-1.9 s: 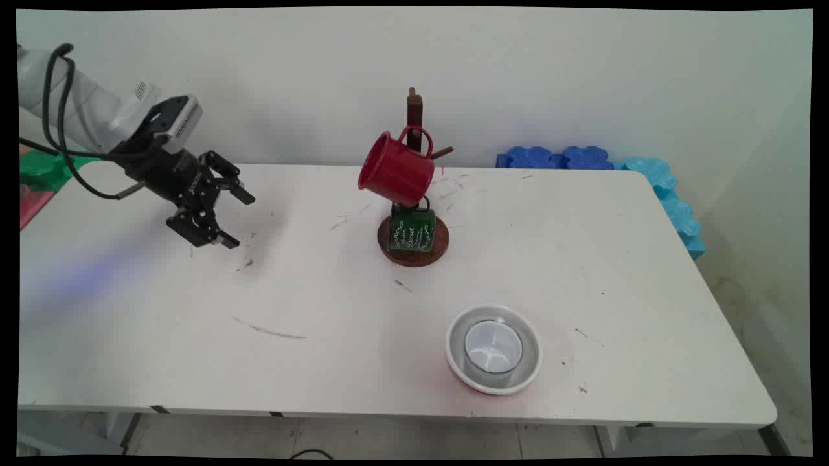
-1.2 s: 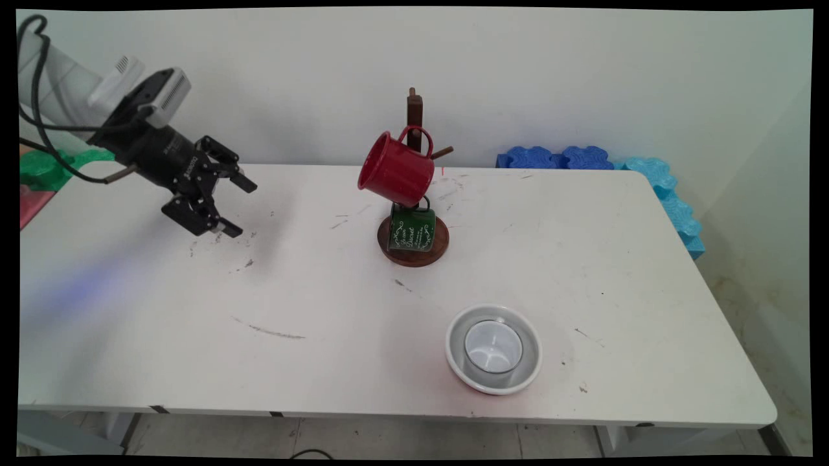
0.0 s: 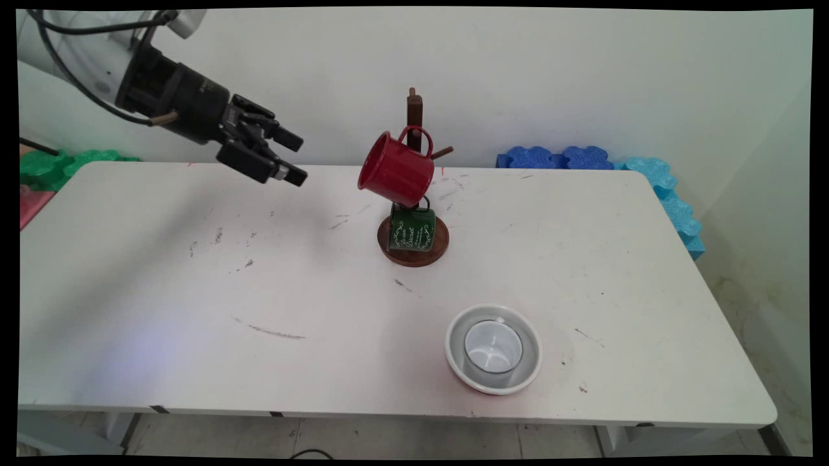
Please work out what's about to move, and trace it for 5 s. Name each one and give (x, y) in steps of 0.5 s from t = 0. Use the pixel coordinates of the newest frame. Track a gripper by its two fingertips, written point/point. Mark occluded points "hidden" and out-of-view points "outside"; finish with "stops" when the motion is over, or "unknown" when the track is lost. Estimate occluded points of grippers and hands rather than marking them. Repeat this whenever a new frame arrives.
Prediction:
black robot gripper: (304, 179)/(301, 145) (332, 179)/(323, 152) (357, 179)/(342, 155) (378, 180)/(361, 158) (393, 184)/(374, 162) (404, 183)/(386, 165) (408, 177)/(399, 169) (409, 175)/(403, 170) stops

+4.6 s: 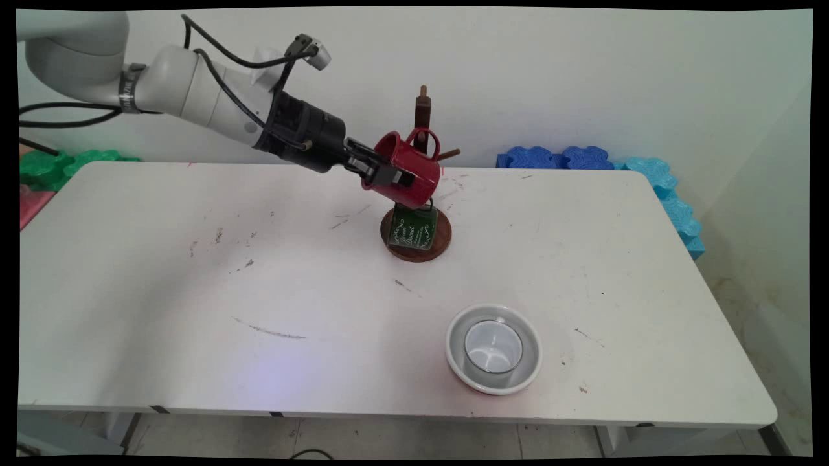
red mug: (403, 168) (403, 166) (403, 163) (403, 161) (402, 165) (408, 166) (411, 169) (402, 172) (377, 180) (341, 190) (309, 193)
black robot gripper: (414, 181)/(408, 176) (414, 178)/(408, 173) (414, 175)/(407, 170) (413, 173)/(407, 167) (412, 178)/(406, 173) (420, 179)/(413, 174) (423, 181)/(416, 176) (413, 185)/(407, 180) (383, 194)/(379, 189) (342, 206)/(340, 201) (308, 211)/(308, 206)

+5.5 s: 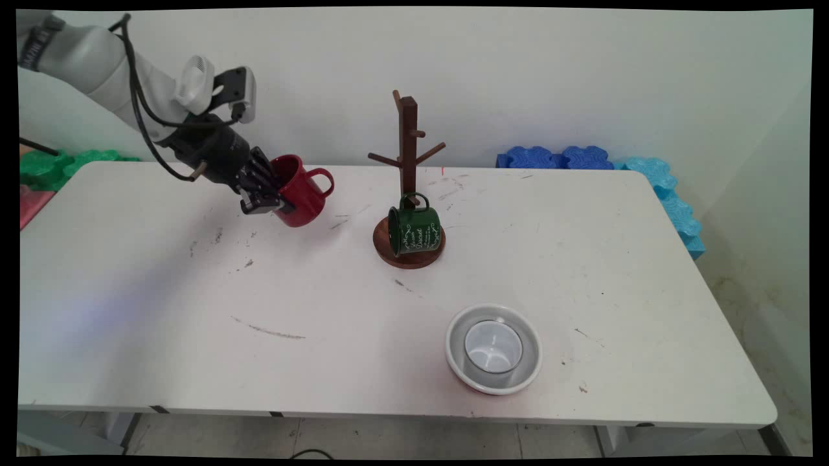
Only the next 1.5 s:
red mug: (295, 190) (292, 194) (293, 207) (295, 212)
black robot gripper: (293, 210)/(294, 205) (288, 213)/(289, 208) (290, 224)/(292, 219) (293, 229)/(294, 224)

